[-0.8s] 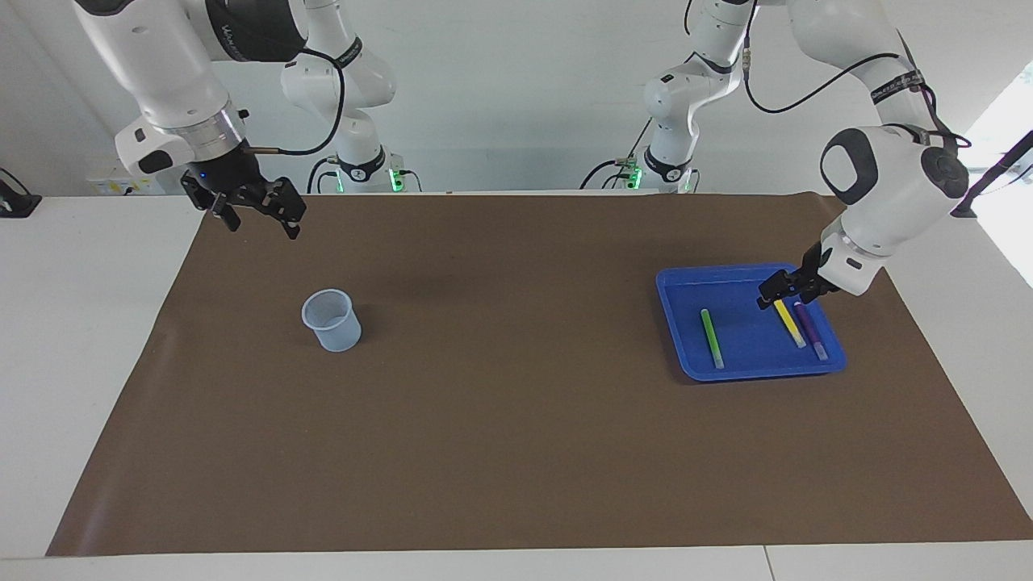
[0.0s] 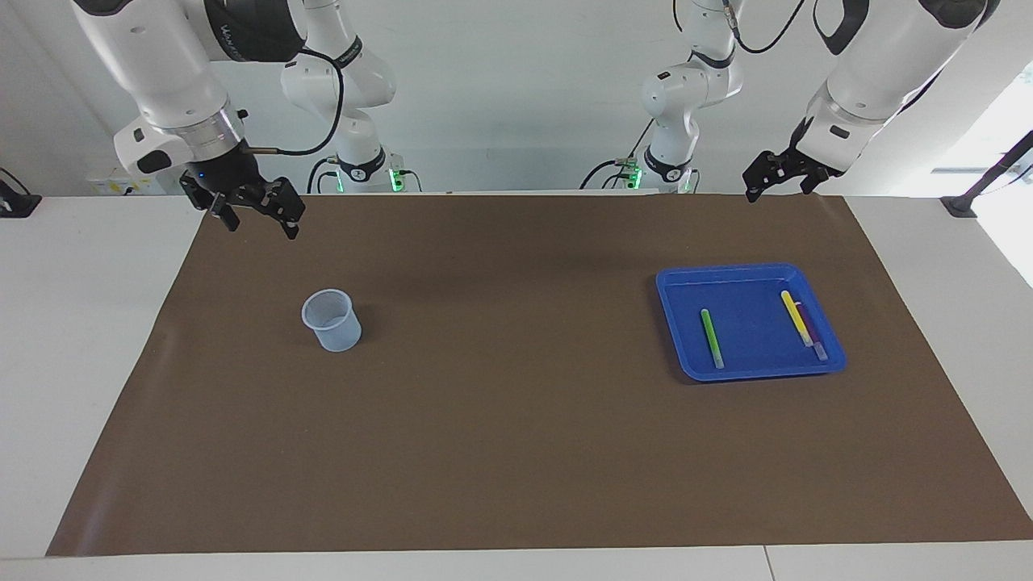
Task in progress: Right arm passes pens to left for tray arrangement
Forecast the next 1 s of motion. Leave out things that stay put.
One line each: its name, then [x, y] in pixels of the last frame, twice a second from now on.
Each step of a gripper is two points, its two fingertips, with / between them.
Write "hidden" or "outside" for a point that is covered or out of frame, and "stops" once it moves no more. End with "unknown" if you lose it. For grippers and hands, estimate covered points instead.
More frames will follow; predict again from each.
robot's left gripper: [753, 197]/[804, 188] [755, 197]/[806, 192] [755, 214]/[807, 210]

